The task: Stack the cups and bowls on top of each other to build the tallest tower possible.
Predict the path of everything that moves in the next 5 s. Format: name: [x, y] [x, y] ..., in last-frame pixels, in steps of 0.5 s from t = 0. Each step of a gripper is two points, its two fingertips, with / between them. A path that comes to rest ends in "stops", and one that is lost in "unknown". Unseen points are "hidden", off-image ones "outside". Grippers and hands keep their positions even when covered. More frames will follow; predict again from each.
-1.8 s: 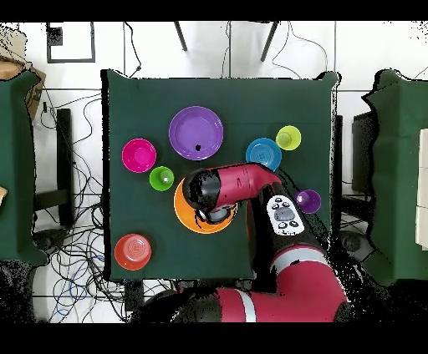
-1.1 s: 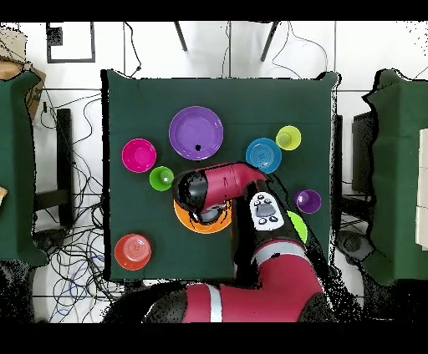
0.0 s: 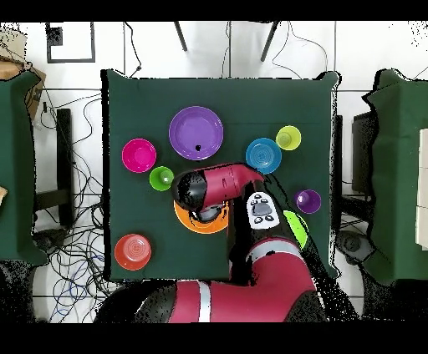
gripper: [214, 211]/[214, 211] [213, 207]/[213, 207] [214, 203]/[214, 203] [215, 202]/[215, 202] [215, 203]/[215, 203] [214, 202]/[214, 202] [214, 203]/[216, 202] [211, 204]/[222, 200] stops

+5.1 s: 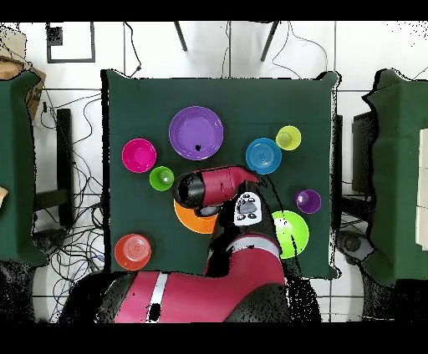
gripper: [212, 201]/[223, 197] [214, 198]/[226, 194] [213, 197]/[225, 193] [213, 194]/[226, 191] [213, 197]/[226, 194] [212, 200]/[225, 197] [214, 198]/[228, 195] [224, 199]/[237, 197] [222, 202]/[235, 199] [222, 194]/[235, 191] [220, 187]/[233, 185]

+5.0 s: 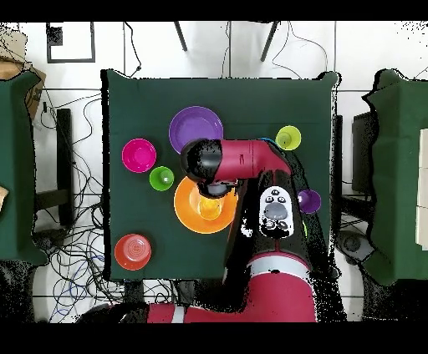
gripper: [219, 186]/[232, 184] [212, 183]/[225, 180] [211, 182]/[225, 180] [206, 180]/[221, 179] [203, 164]/[218, 163] [196, 152]/[211, 152] [196, 137]/[209, 139] [195, 132]/[208, 134] [193, 125]/[206, 128] [198, 125]/[211, 127] [210, 124]/[223, 127]

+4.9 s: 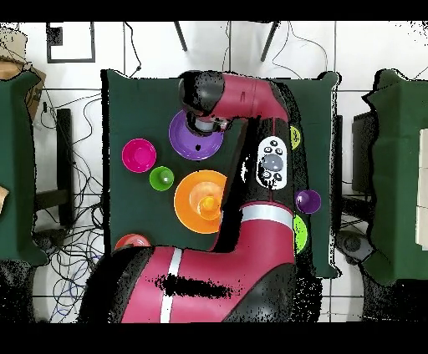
gripper: [204, 124]/[217, 127] [213, 124]/[226, 127] [212, 126]/[225, 129] [211, 136]/[224, 139] [210, 143]/[223, 146] [210, 145]/[223, 148] [210, 139]/[224, 143] [212, 133]/[225, 137] [214, 124]/[227, 128] [222, 124]/[235, 127] [221, 137]/[233, 141]

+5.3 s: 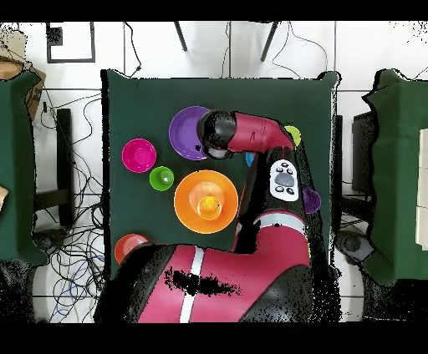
large purple bowl: [196, 133] [198, 132] [199, 132] [198, 134] [197, 135] [197, 135] [197, 136] [197, 138] [198, 141] stops
gripper: [218, 143]/[230, 146] [214, 149]/[226, 151] [213, 148]/[225, 151] [218, 148]/[221, 149] [219, 146]/[221, 146] [219, 146]/[221, 146] [219, 147]/[221, 147] [219, 150]/[220, 151] [219, 154]/[220, 155] [220, 151]/[221, 152] [221, 148]/[221, 148]

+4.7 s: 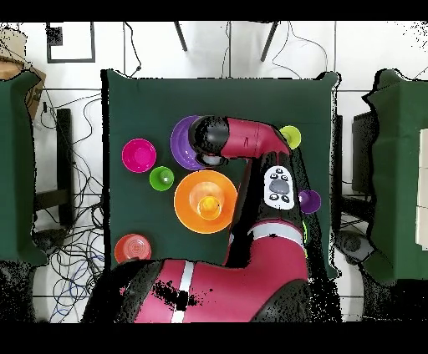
large purple bowl: [198, 143] [201, 143] [202, 145] [203, 146] [203, 146] [203, 147] [205, 147] [205, 149] [205, 145] stops
gripper: [220, 150]/[221, 150] [221, 148]/[221, 148] [220, 151]/[220, 151] [220, 153]/[220, 153] [220, 155]/[220, 155] [221, 158]/[221, 158] [225, 156]/[225, 156] [227, 160]/[227, 160] [230, 150]/[230, 150] [230, 143]/[230, 143] [230, 144]/[230, 144]

